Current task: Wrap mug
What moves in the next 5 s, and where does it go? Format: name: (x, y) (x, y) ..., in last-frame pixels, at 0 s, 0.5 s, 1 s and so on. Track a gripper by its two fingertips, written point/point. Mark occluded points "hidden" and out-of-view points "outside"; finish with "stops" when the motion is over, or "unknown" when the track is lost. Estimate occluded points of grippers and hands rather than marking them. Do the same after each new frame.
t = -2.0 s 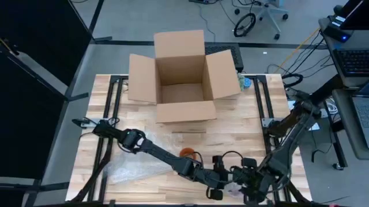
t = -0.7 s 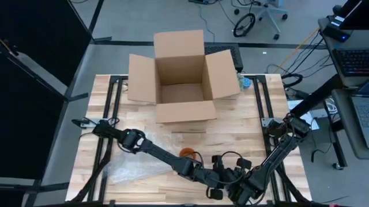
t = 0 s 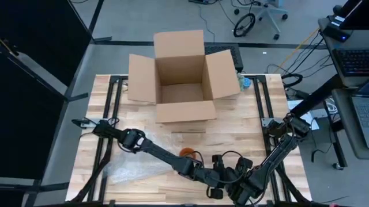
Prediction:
right gripper: (230, 185)/(229, 189) (229, 185)/(229, 189) (231, 183)/(230, 189) (232, 180)/(231, 191) (234, 179)/(234, 193) (236, 183)/(236, 198) (230, 183)/(229, 191) stops

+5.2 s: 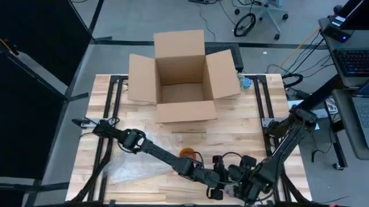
right gripper: (232, 181)/(231, 191) (240, 185)/(239, 198) (247, 189)/(246, 204) (240, 182)/(239, 198) (234, 180)/(233, 193) (233, 180)/(232, 190) (231, 181)/(231, 188) stops

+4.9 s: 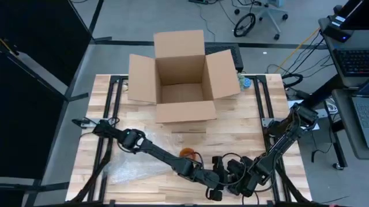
right gripper: (230, 181)/(230, 186) (235, 173)/(234, 186) (244, 173)/(244, 187) (249, 174)/(248, 187) (249, 177)/(248, 188) (241, 178)/(240, 187) (234, 180)/(234, 185) (234, 181)/(234, 185) (233, 180)/(233, 185) (235, 177)/(234, 186) (238, 171)/(237, 183)

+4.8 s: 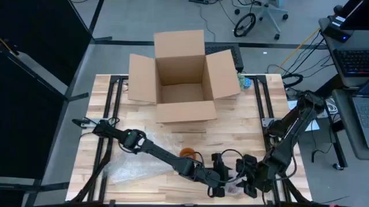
right gripper: (238, 173)/(236, 186) (239, 168)/(238, 180) (232, 174)/(232, 183) (227, 177)/(227, 183) (227, 179)/(227, 184) (230, 177)/(230, 185) (234, 175)/(234, 187) (243, 175)/(244, 191) (246, 181)/(245, 195) (239, 179)/(238, 194) (238, 179)/(237, 194)

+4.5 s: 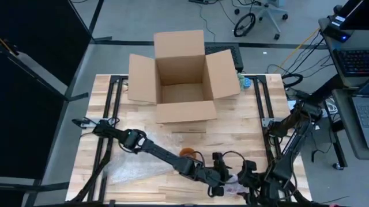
left gripper: (231, 175)/(227, 181) (228, 175)/(225, 182) (226, 175)/(223, 183) (224, 175)/(222, 184) (225, 176)/(222, 183) stops
right gripper: (239, 179)/(238, 194) (238, 179)/(237, 194) (237, 179)/(236, 194) (236, 179)/(235, 193) (238, 178)/(237, 191) (239, 178)/(239, 188) (236, 181)/(236, 187) (228, 181)/(228, 186) (229, 181)/(229, 187) (236, 177)/(236, 186) (238, 175)/(238, 184)

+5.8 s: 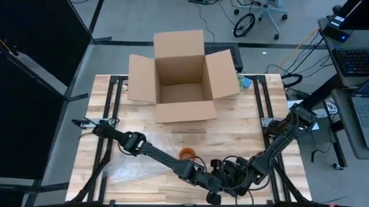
bubble wrap sheet: hidden hidden hidden (232, 185) (231, 184) (229, 184) (227, 183) stops
left gripper: (224, 178)/(222, 184) (224, 179)/(221, 184) (224, 179)/(222, 184) (225, 178)/(222, 184) (225, 177)/(222, 185) (220, 175)/(217, 188) (213, 176)/(210, 191) (211, 177)/(207, 192) (214, 176)/(210, 191) (215, 177)/(211, 192) (215, 179)/(212, 193)
right gripper: (224, 178)/(224, 183) (224, 179)/(224, 183) (227, 176)/(227, 184) (232, 173)/(231, 185) (232, 176)/(232, 192) (229, 177)/(229, 194) (227, 175)/(228, 192) stops

